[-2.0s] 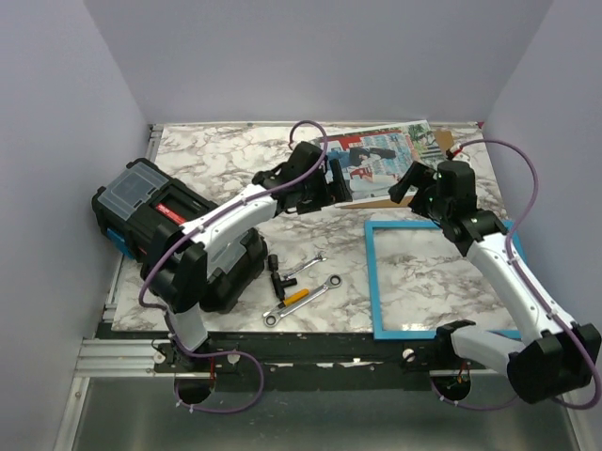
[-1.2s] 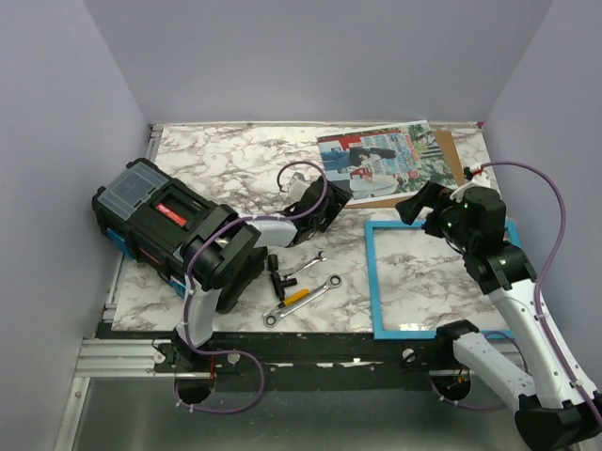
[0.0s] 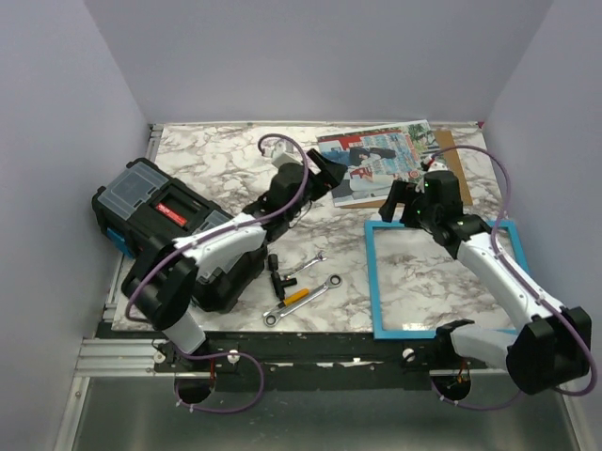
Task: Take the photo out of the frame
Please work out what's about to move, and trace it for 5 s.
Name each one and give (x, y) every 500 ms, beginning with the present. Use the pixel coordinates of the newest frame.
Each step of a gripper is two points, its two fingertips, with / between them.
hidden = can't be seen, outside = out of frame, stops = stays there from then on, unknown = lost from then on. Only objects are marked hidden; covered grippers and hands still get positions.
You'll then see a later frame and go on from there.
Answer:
robot's left gripper: (324, 180)/(344, 167) (262, 181)/(286, 167) (244, 198)/(268, 181) (240, 198)/(263, 180) (240, 198)/(263, 180) (256, 197)/(276, 178) (275, 178)/(287, 155) (276, 180)/(289, 157) (239, 180)/(256, 157) stops
robot's right gripper: (380, 211)/(410, 215) (334, 213)/(361, 199) (331, 209)/(347, 192) (332, 209)/(342, 197) (333, 202)/(340, 193) (337, 198)/(338, 197) (339, 190)/(339, 190) (330, 203)/(346, 189) (334, 205)/(343, 196) (335, 205)/(341, 198) (337, 194)/(337, 194)

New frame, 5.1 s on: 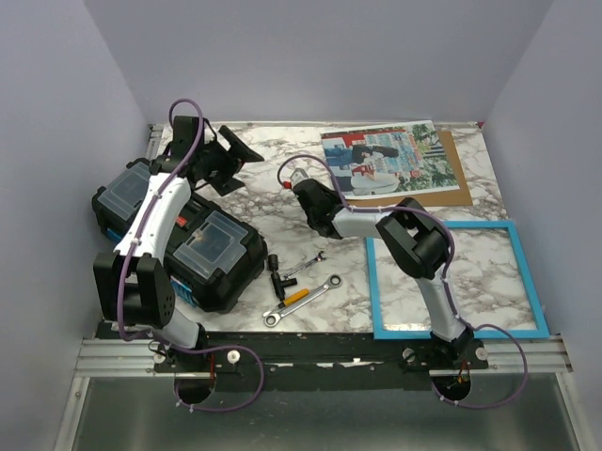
colorful printed photo: (389, 160) (389, 162) (388, 165) (388, 166) (387, 167) (385, 168) (383, 169) (384, 172) stops
robot's left gripper: (244, 182)/(261, 158) (268, 171)/(278, 146) (309, 175)/(319, 153) (321, 188)/(329, 165) (345, 182)/(347, 173) (347, 179)/(347, 178) stops
robot's right gripper: (337, 193)/(337, 193) (344, 187)/(344, 187) (350, 188)/(350, 188) (351, 189)/(351, 189) (351, 190)/(351, 190) (346, 202)/(373, 192) (398, 190)/(419, 207) (413, 205)/(416, 219) (413, 203)/(415, 211) stops

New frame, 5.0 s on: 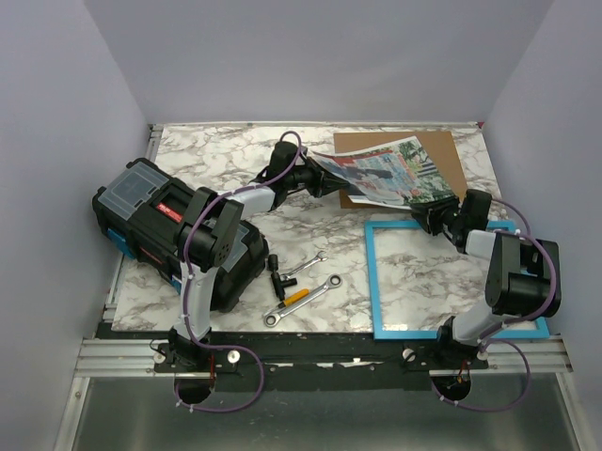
colorful printed photo: (387, 174) (388, 175) (391, 175) (394, 175) (401, 182) (402, 195) (405, 210) (419, 215) (449, 166) (353, 150) (299, 160)
robot's left gripper: (348, 183)/(348, 182) (349, 183)/(350, 183) (354, 186)/(354, 186) (352, 189)/(356, 180) (334, 204)/(347, 186) (326, 194)/(341, 181) (304, 205)/(322, 195) (298, 198)/(315, 185) (280, 206)/(297, 190) (267, 212)/(285, 197) (260, 190)/(280, 179)
robot's right gripper: (413, 205)/(414, 214) (412, 204)/(412, 212) (410, 199)/(409, 204) (415, 196)/(415, 196) (430, 192)/(430, 192) (433, 202)/(433, 202) (444, 209)/(445, 209) (461, 208)/(461, 208) (452, 161)/(452, 161) (354, 133)/(354, 133) (325, 158)/(325, 158)

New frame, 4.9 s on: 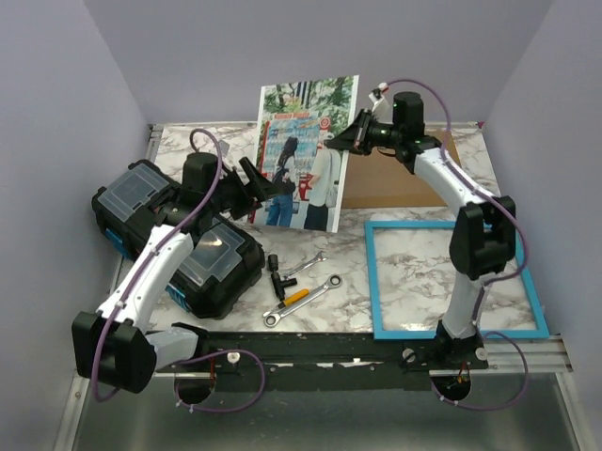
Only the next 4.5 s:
colorful printed photo: (303, 154) (285, 184) (294, 184) (318, 182) (386, 177) (399, 167) (398, 168) (399, 169) stops
robot's left gripper: (262, 203)/(281, 190) (257, 190)/(277, 184) (257, 198)/(277, 192) (259, 200)/(279, 194) (264, 200)/(283, 194) (266, 203)/(286, 197) (272, 205)/(290, 199) (275, 206)/(293, 200) (273, 200)/(293, 198) (228, 199)/(252, 206)
robot's right gripper: (329, 145)/(329, 146) (311, 176)/(311, 176) (299, 173)/(299, 173) (356, 162)/(356, 162) (416, 192)/(416, 192) (421, 181)/(421, 184) (410, 173)/(411, 188) (403, 181)/(415, 203) (418, 186)/(445, 201) (432, 205)/(459, 214)

